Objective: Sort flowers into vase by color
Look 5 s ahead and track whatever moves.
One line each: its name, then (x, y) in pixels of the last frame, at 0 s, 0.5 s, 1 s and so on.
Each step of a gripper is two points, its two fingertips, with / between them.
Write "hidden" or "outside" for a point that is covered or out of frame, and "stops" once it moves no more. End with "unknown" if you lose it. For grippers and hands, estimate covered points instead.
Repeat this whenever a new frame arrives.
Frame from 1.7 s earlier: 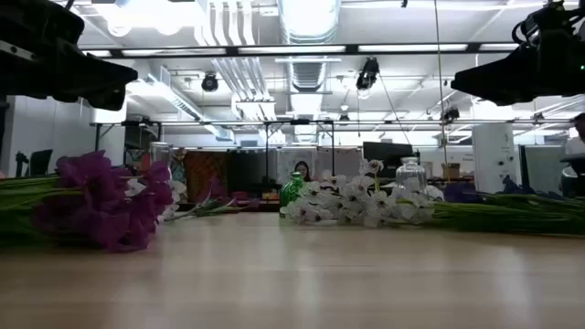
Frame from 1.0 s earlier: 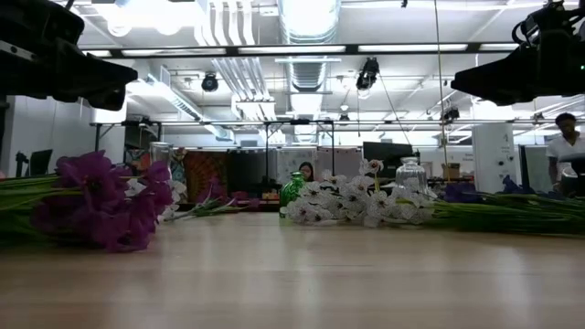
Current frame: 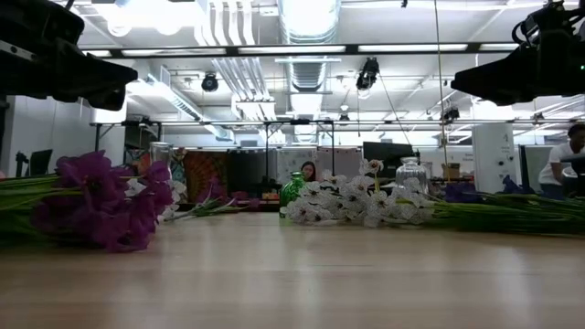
robot's left gripper: (131, 75)/(131, 75) (131, 75)/(131, 75) (131, 75)/(131, 75) (130, 23)/(130, 23) (139, 7)/(139, 7) (152, 2)/(152, 2) (175, 8)/(175, 8) (225, 4)/(225, 4) (243, 61)/(243, 61) (222, 49)/(222, 49) (191, 21)/(191, 19)
robot's right gripper: (455, 89)/(450, 94) (455, 89)/(450, 94) (455, 89)/(450, 94) (454, 80)/(450, 94) (446, 59)/(448, 78) (438, 75)/(440, 97) (435, 84)/(437, 103) (419, 59)/(420, 75) (416, 79)/(421, 94) (407, 109)/(415, 117) (441, 152)/(449, 161)

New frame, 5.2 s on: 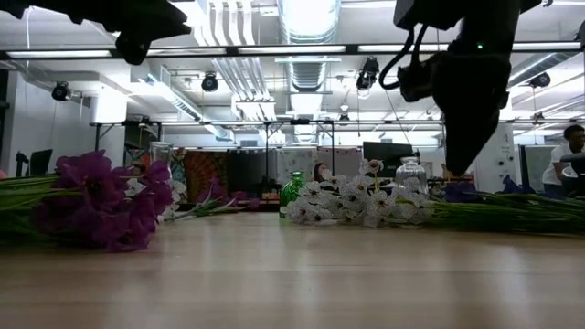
white flower bunch: (448, 203) (448, 203) (443, 204) (441, 194) (443, 127) (443, 69) (420, 52) (396, 35) (398, 46) (406, 62) (406, 70)
white flower bunch: (384, 205) (384, 205) (380, 205) (366, 202) (340, 196) (334, 207) stops
robot's left gripper: (188, 29)/(186, 21) (189, 39)/(188, 23) (190, 41)/(189, 25) (191, 43)/(190, 28) (191, 43)/(190, 28) (191, 43)/(190, 28) (193, 36)/(192, 21) stops
robot's right gripper: (453, 171)/(458, 177) (466, 223)/(470, 217) (459, 227)/(462, 224) (453, 208)/(454, 208) (430, 130)/(431, 131) (413, 64)/(414, 65) outside (381, 30)/(382, 30) (404, 47)/(405, 48) (404, 61)/(405, 61) (401, 68)/(402, 68)

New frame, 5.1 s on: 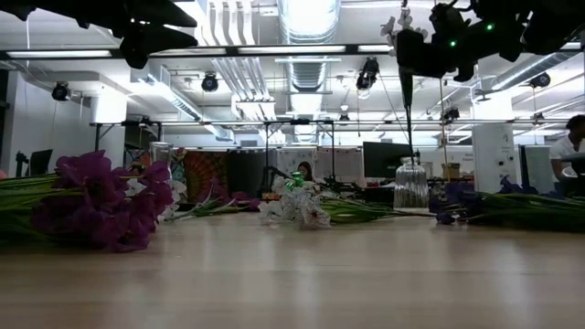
white flower bunch: (406, 71) (407, 74) (404, 99) (402, 124) (400, 126) (402, 129) stops
robot's left gripper: (195, 40)/(195, 25) (195, 40)/(195, 25) (195, 40)/(195, 25) (195, 40)/(195, 25) (195, 40)/(195, 24) (201, 56)/(201, 38) (183, 55)/(179, 32) (62, 76)/(37, 43) outside outside outside
robot's right gripper: (401, 69)/(402, 69) (398, 72)/(404, 73) (397, 83)/(409, 85) (401, 96)/(421, 99) (408, 98)/(430, 106) (435, 107)/(459, 113) (463, 116)/(484, 123) (465, 109)/(482, 119) (457, 102)/(473, 114) stops

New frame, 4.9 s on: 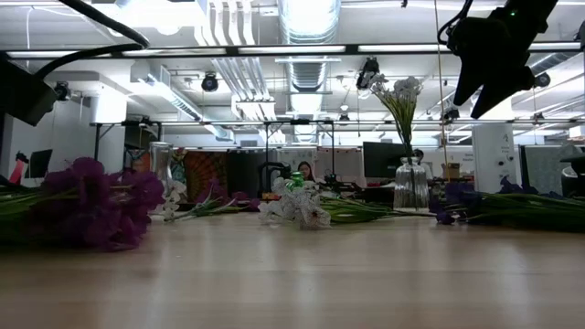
purple flower bunch: (56, 201) (58, 197) (66, 146) (133, 52) (187, 7) (189, 5) (195, 6) (203, 7) (197, 4) (210, 5) (209, 5)
purple flower bunch: (50, 215) (52, 213) (73, 198) (148, 161) (159, 122) (77, 132) (145, 104) (207, 80) (154, 139) (190, 137) (189, 133)
robot's right gripper: (457, 103)/(473, 115) (458, 105)/(474, 117) (458, 105)/(474, 117) (458, 106)/(473, 116) (458, 106)/(473, 116) (453, 104)/(469, 115) (390, 71)/(395, 94) (339, 66)/(339, 98) (267, 58)/(270, 90) (248, 115)/(257, 133) (252, 122)/(256, 127)

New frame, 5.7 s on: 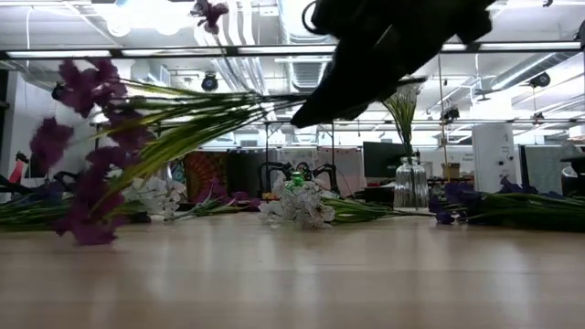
purple flower bunch: (208, 5) hidden hidden hidden hidden hidden hidden hidden hidden (209, 22) (201, 30)
purple flower bunch: (187, 128) (256, 95) (265, 81) (236, 79) (206, 78) (208, 157) (210, 220) stops
robot's left gripper: outside outside outside outside outside outside outside outside (215, 43)/(215, 43) (190, 41)/(190, 41) (182, 57)/(182, 57)
robot's right gripper: (298, 121)/(297, 121) (370, 67)/(370, 67) (364, 54)/(364, 54) (337, 13)/(337, 13) (297, 19)/(297, 25) (304, 69)/(304, 76) (349, 34)/(344, 44) (386, 25)/(378, 37) (383, 23)/(375, 36) (379, 19)/(372, 32) (378, 18)/(372, 32)

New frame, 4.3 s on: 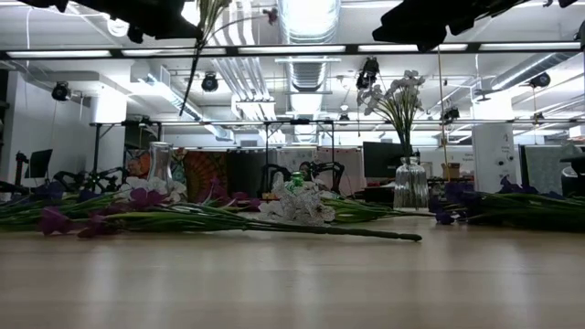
purple flower bunch: (212, 18) (204, 27) (196, 35) (190, 59) (189, 65) (186, 88) (184, 112) (182, 126) stops
robot's left gripper: (198, 34)/(198, 34) (183, 61)/(183, 61) (184, 51)/(184, 51) (180, 72)/(180, 72) (180, 77)/(180, 77) (174, 85)/(174, 85) (168, 95)/(175, 95) (149, 82)/(158, 78) (157, 53)/(160, 41) (133, 33)/(127, 15) (88, 95)/(81, 80)
robot's right gripper: (380, 22)/(373, 35) (378, 18)/(372, 32) (378, 16)/(371, 30) (378, 15)/(371, 30) (378, 15)/(371, 30) (378, 16)/(371, 30) (378, 16)/(371, 30) (378, 17)/(372, 33) (370, 50)/(368, 63) (337, 61)/(340, 72) (320, 91)/(325, 97)

